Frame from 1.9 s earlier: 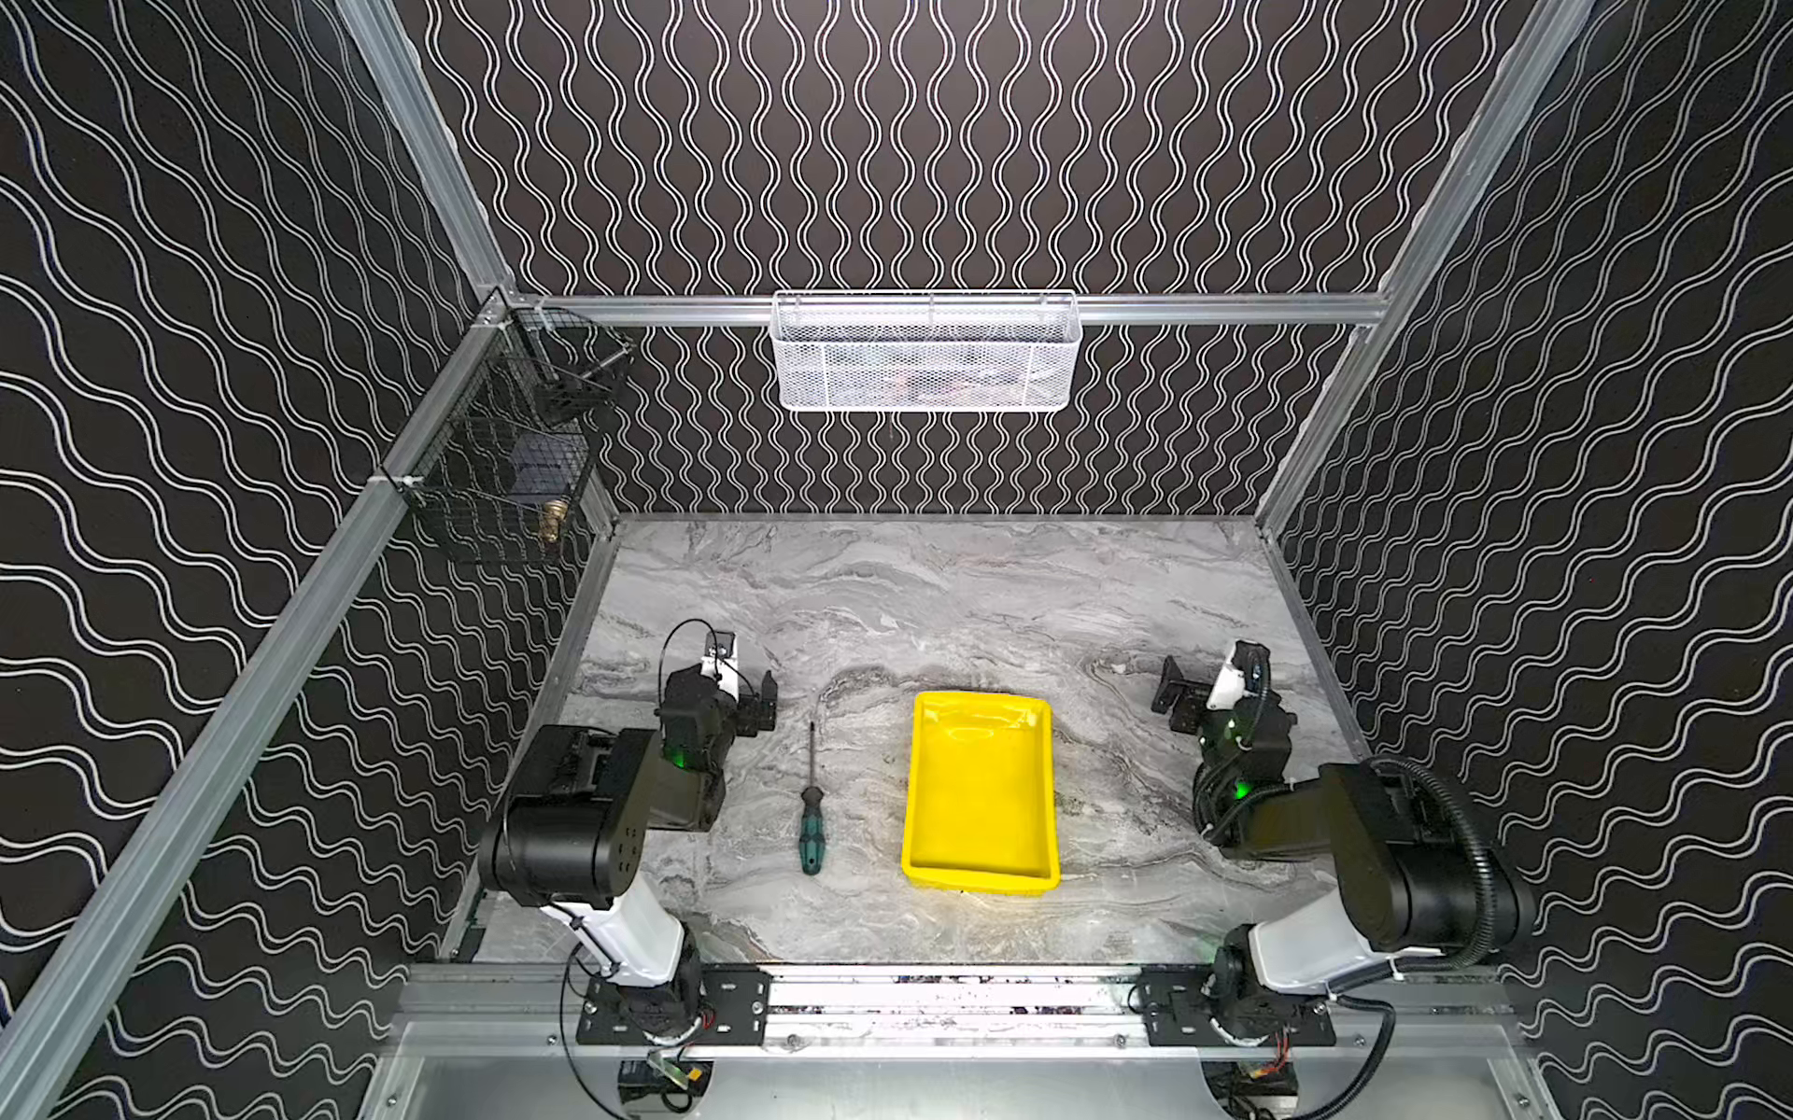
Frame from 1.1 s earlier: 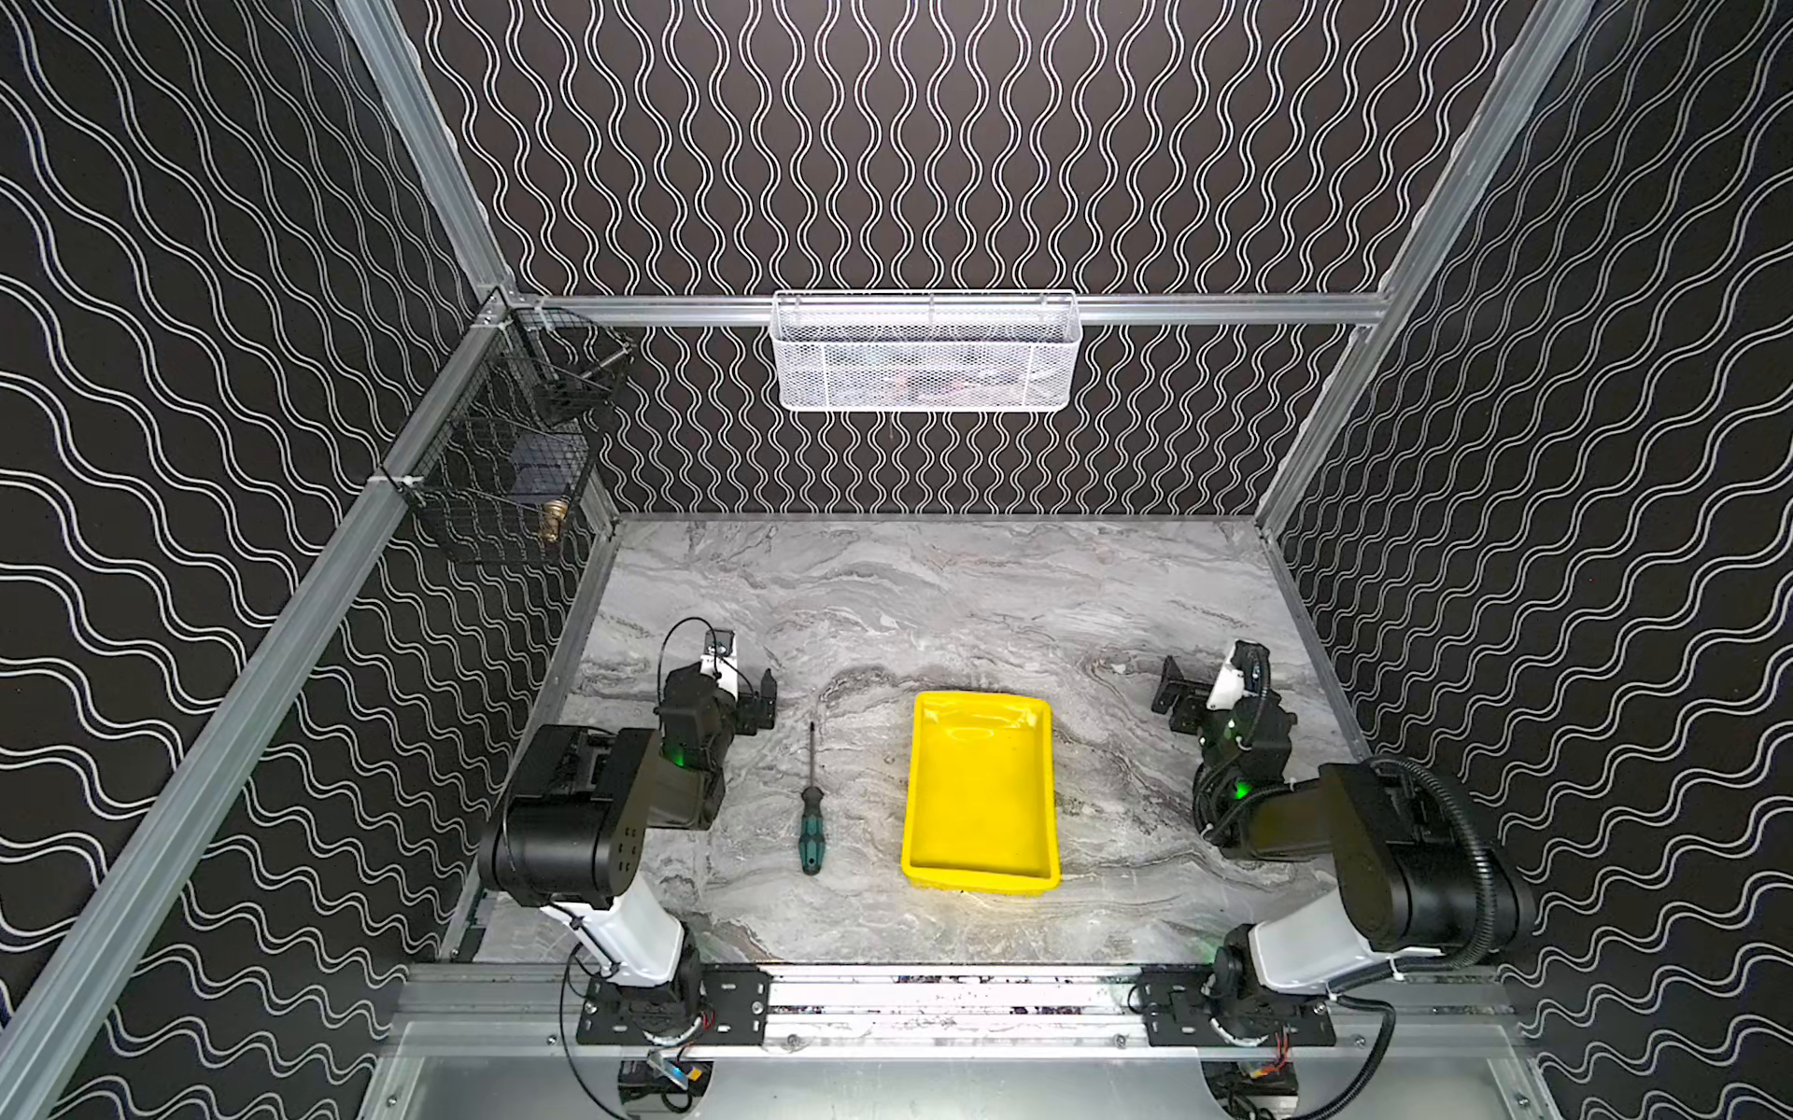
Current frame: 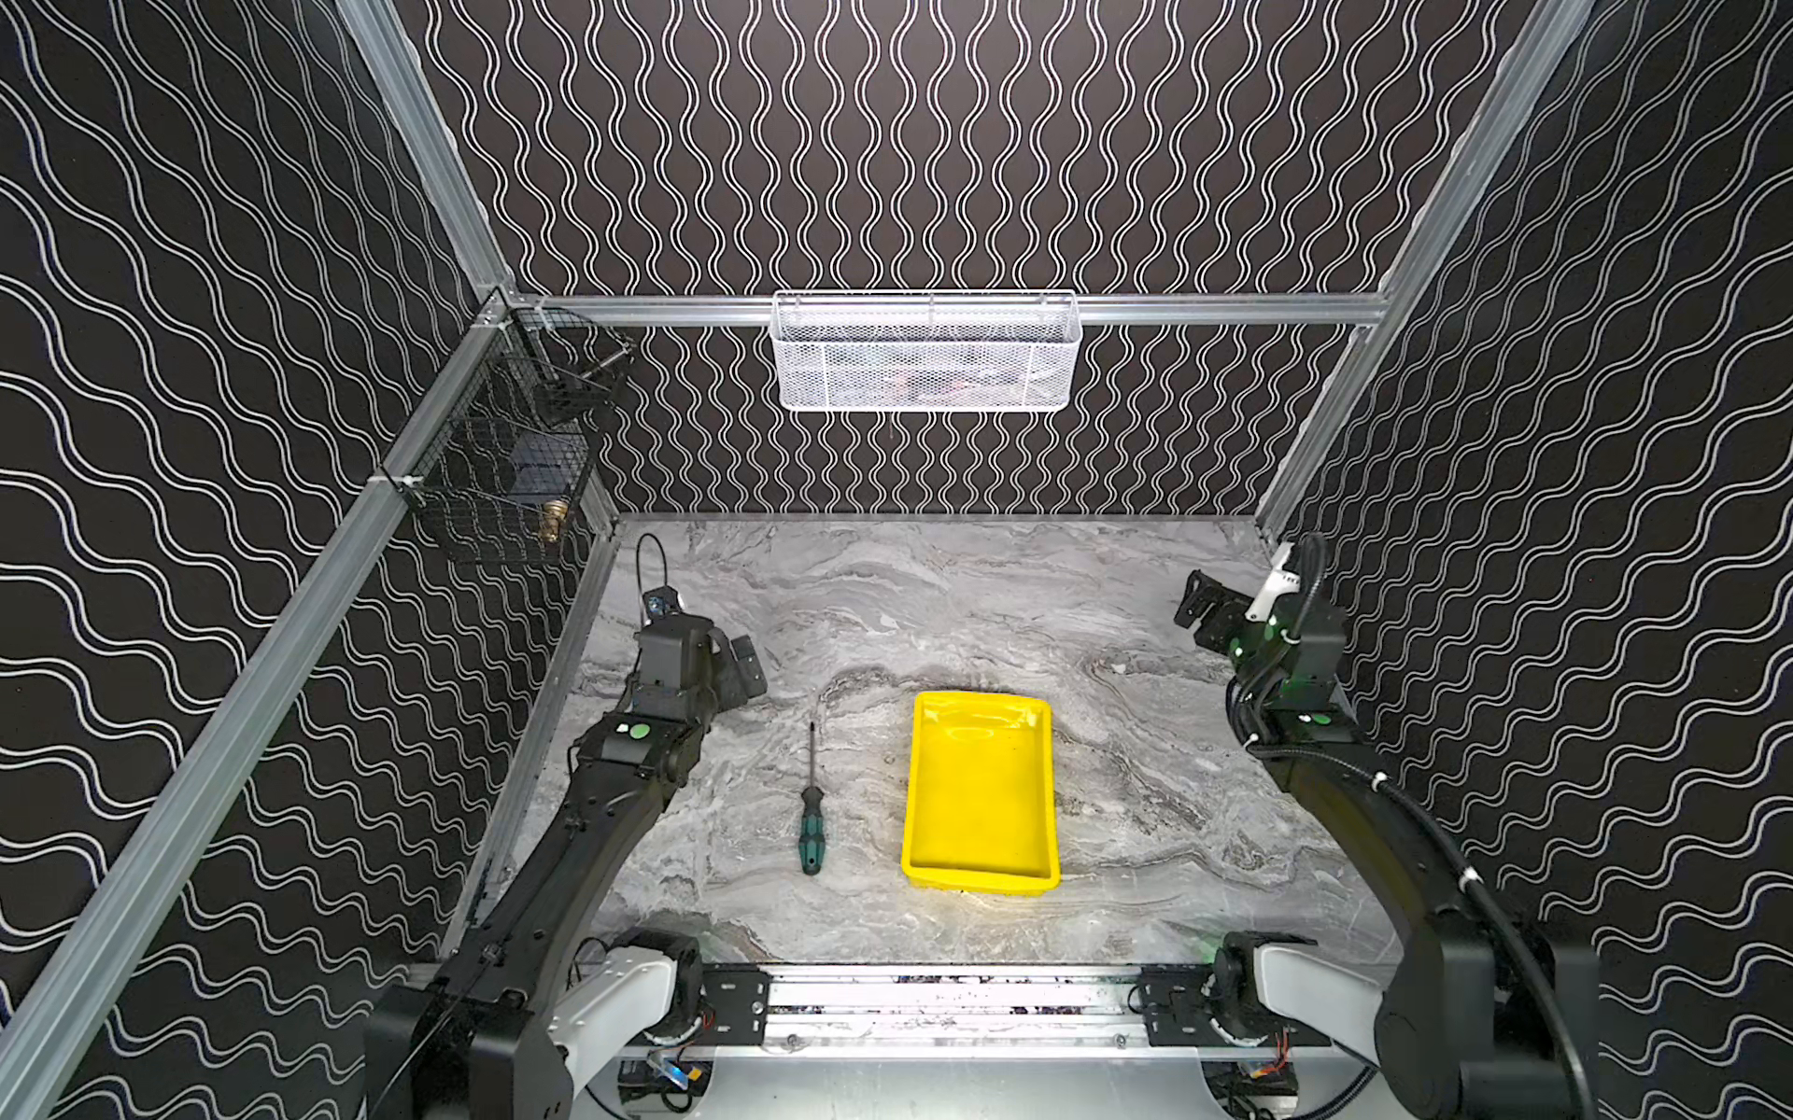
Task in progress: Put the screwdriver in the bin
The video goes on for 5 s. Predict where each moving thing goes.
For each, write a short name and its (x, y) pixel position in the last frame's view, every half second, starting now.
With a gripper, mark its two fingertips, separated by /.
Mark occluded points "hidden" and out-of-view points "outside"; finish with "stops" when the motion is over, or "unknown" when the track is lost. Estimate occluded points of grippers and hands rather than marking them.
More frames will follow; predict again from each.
green-handled screwdriver: (812, 801) (812, 801) (812, 801) (812, 801) (809, 801) (813, 788) (830, 756) (924, 727) (985, 762) (993, 779) (993, 787)
left gripper: (692, 672)/(756, 680) (784, 778)/(835, 781) (781, 817)/(835, 817) (782, 834)/(833, 834) (789, 834)/(825, 834) (798, 821)/(823, 822) (811, 790)/(836, 792) (899, 758)/(924, 766) (957, 793)/(982, 801) (965, 810)/(990, 819) (965, 817)/(991, 826)
right gripper: (1193, 571)/(1244, 596) (1123, 619)/(1143, 658) (1095, 644)/(1122, 681) (1081, 655)/(1112, 692) stops

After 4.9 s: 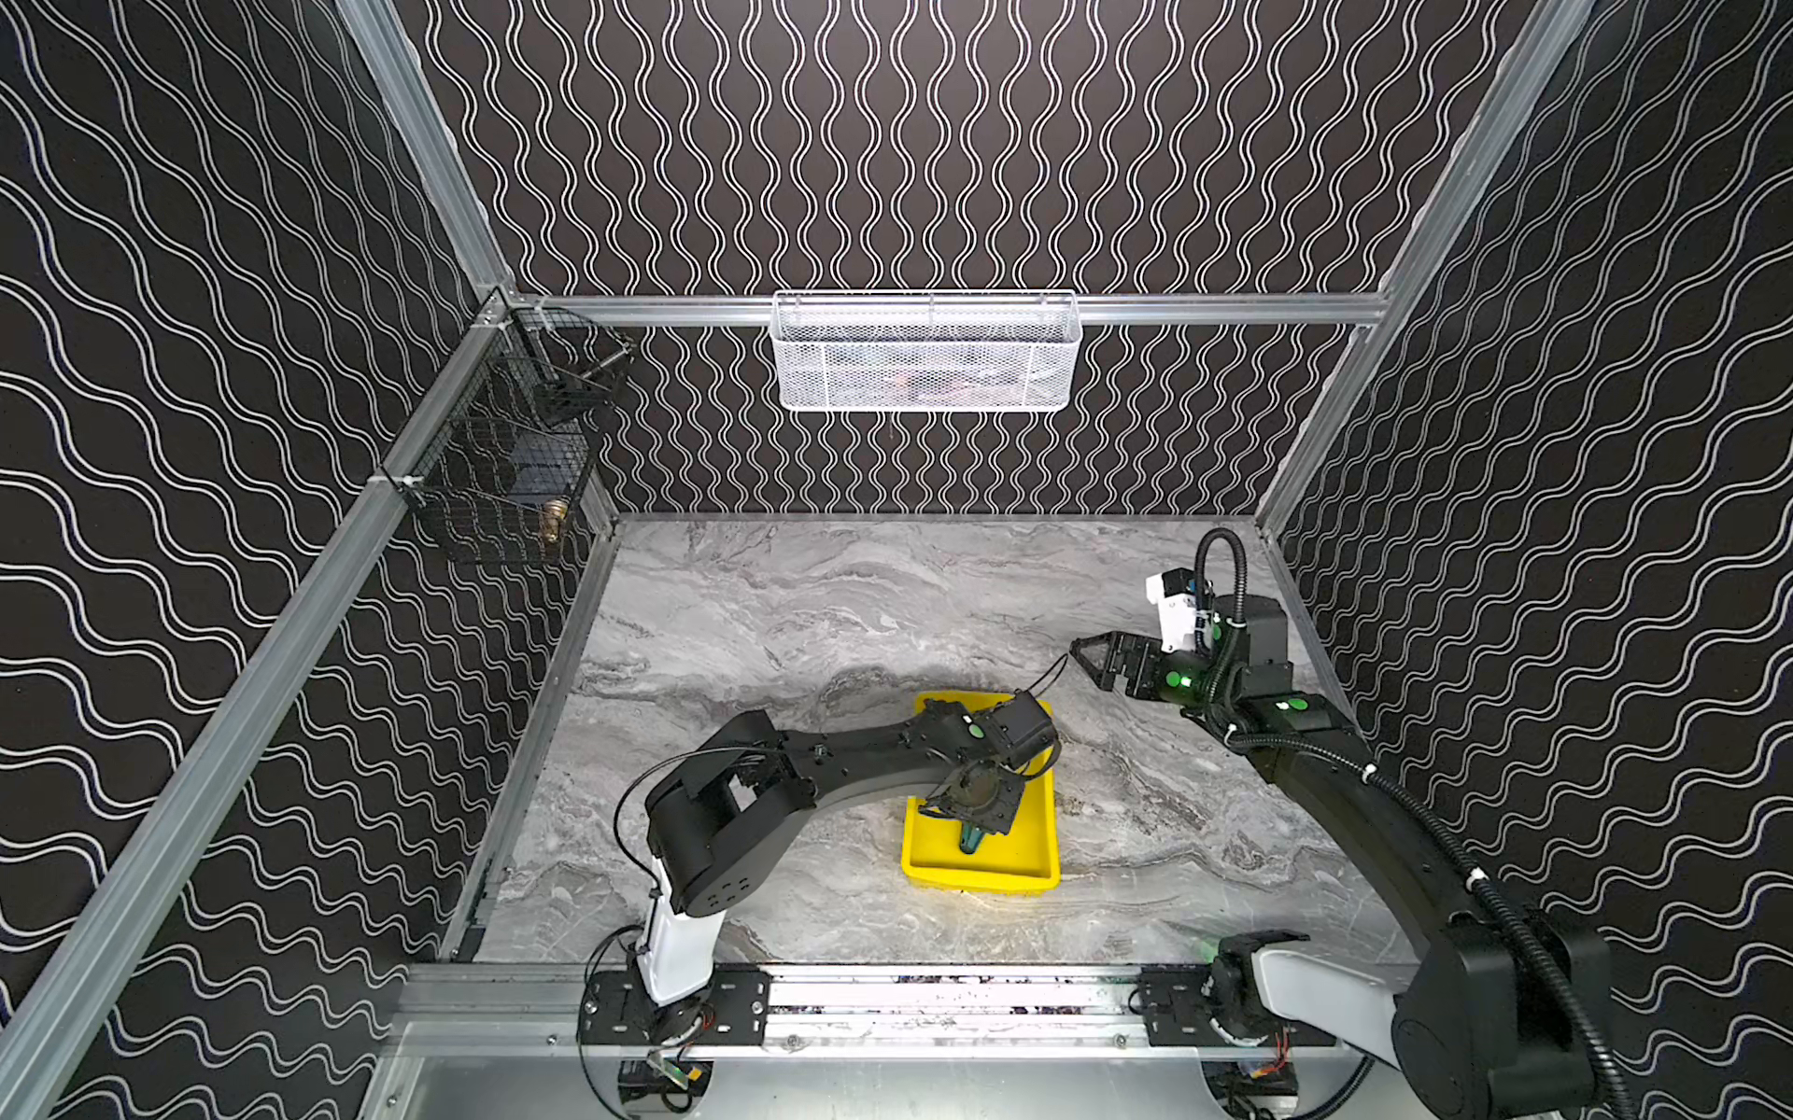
left gripper: (967, 818)/(992, 826) (958, 815)/(983, 826) (950, 824)/(979, 838) (938, 826)/(983, 848) (925, 740)/(972, 755) (814, 678)/(868, 683) (731, 657)/(792, 658) (684, 660)/(745, 658) (667, 658)/(731, 655) (672, 679)/(736, 679) (696, 662)/(758, 662)
right gripper: (1070, 647)/(1104, 689) (1073, 644)/(1107, 686) (1076, 642)/(1110, 684) (1079, 641)/(1112, 683) (1095, 630)/(1122, 679) (1150, 589)/(1164, 646) (1183, 584)/(1199, 634) (1164, 650)/(1220, 664) (1174, 633)/(1236, 647) (1184, 646)/(1246, 657) (1175, 657)/(1236, 663)

